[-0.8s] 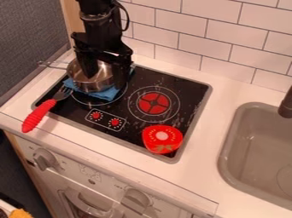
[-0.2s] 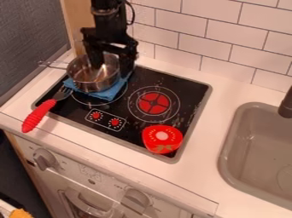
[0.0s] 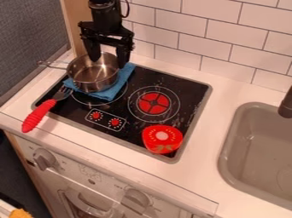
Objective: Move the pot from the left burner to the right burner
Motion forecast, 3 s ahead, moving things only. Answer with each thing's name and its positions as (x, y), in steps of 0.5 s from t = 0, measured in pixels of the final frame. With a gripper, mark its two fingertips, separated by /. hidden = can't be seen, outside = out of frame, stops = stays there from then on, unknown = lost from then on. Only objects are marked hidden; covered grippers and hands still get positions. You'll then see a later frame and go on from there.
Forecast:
small steel pot with wire handle: (93, 72) (93, 72) (92, 72) (113, 69) (150, 75) (168, 88) (170, 93)
black robot gripper: (94, 61)/(121, 68) (104, 72)/(126, 78) (110, 78)/(120, 81) (130, 75)/(135, 76) (166, 82)/(171, 83) (182, 95)/(190, 99) (168, 85)/(187, 95)

